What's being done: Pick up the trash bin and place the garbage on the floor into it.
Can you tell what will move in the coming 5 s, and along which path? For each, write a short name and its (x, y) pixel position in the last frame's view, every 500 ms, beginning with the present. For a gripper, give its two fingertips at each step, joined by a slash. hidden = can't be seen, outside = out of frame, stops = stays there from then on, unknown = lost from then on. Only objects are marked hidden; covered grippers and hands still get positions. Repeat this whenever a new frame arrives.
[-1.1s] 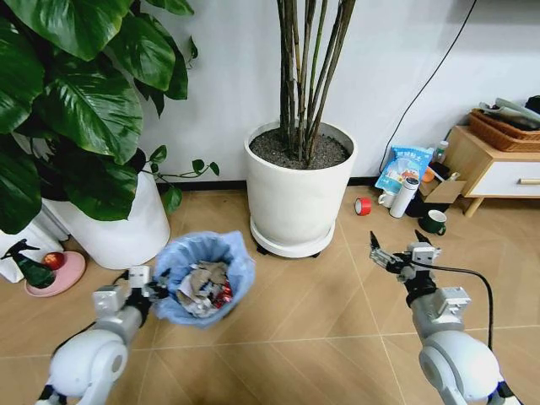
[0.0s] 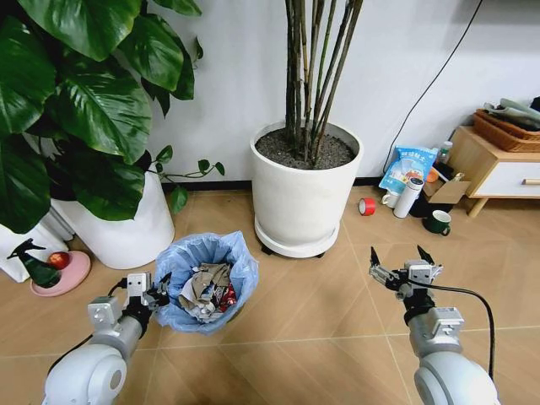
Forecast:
robot's right gripper: (414, 247)/(374, 248) (415, 248)/(375, 249) (411, 249)/(371, 252) (412, 250)/(371, 253) (411, 251)/(371, 254) (409, 252)/(370, 255) (406, 255)/(367, 259) stops

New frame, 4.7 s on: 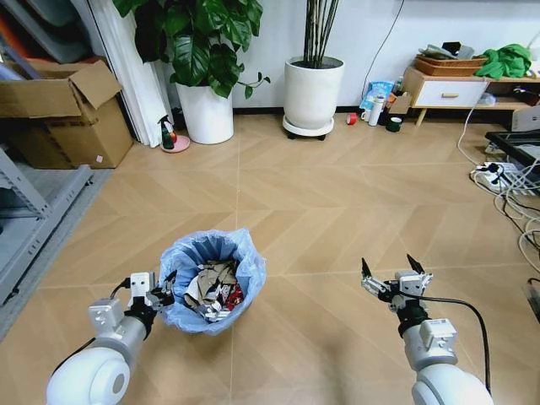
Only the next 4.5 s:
trash bin with blue liner: (213, 282) (204, 284) (196, 287) (191, 294) (189, 304) stops
robot's left gripper: (174, 273)/(174, 273) (175, 274)/(175, 274) (174, 273)/(174, 273) (149, 301)/(150, 301) (156, 307)/(156, 307) (155, 308)/(155, 308) (156, 309)/(157, 308) (148, 311)/(166, 303) (128, 288)/(161, 274) (114, 279)/(154, 272)
robot's right gripper: (404, 256)/(365, 260) (404, 257)/(365, 261) (402, 257)/(363, 261) (402, 255)/(363, 258) (406, 257)/(367, 260) (409, 257)/(369, 260) (410, 257)/(370, 259) (410, 256)/(371, 258) (411, 255)/(371, 257) (425, 254)/(382, 255)

